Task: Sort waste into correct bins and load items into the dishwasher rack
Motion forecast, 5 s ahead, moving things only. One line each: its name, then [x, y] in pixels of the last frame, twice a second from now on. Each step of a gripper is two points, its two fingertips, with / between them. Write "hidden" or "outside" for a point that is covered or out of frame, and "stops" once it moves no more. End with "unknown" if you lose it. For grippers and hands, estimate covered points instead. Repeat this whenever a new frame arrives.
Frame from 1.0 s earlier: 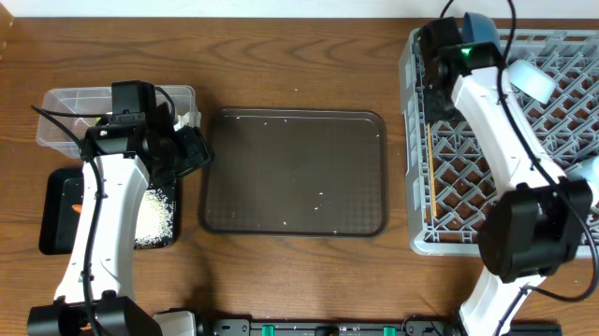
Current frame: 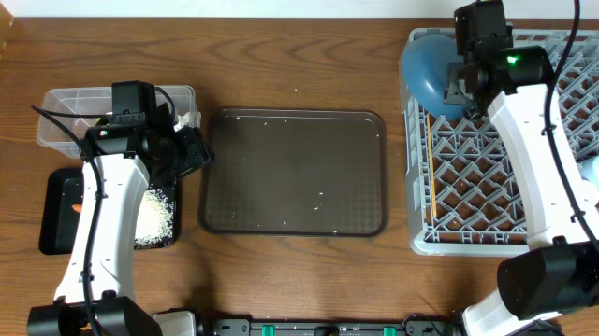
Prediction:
robot's left gripper: [187, 166]/[212, 152] [190, 165]/[217, 154] [209, 176]/[255, 174] [177, 195]/[226, 189] [160, 217]/[213, 216] stops
robot's right gripper: [461, 88]/[503, 92] [474, 86]/[522, 100] [471, 93]/[518, 104] [469, 128]/[516, 141] [469, 181]/[522, 190] [463, 218]/[517, 228] [462, 222]/[516, 232] [463, 212]/[521, 213] [448, 207]/[505, 200] [457, 203]/[520, 196] [456, 183]/[514, 183]

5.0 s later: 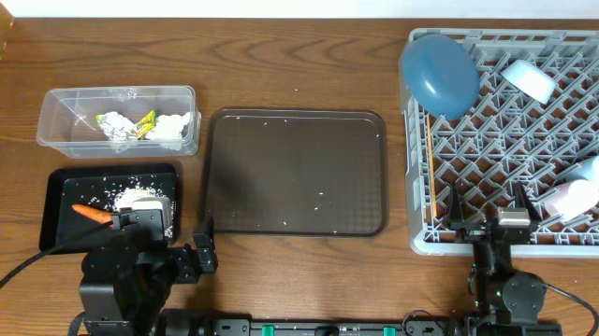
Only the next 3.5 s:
robot's left gripper: [157, 219]/[211, 219] [157, 219]/[211, 219] [157, 219]/[211, 219] [152, 219]/[207, 218] [162, 195]/[214, 198] [167, 191]/[216, 190] stops
robot's right gripper: [456, 183]/[514, 183] [448, 191]/[502, 190] stops

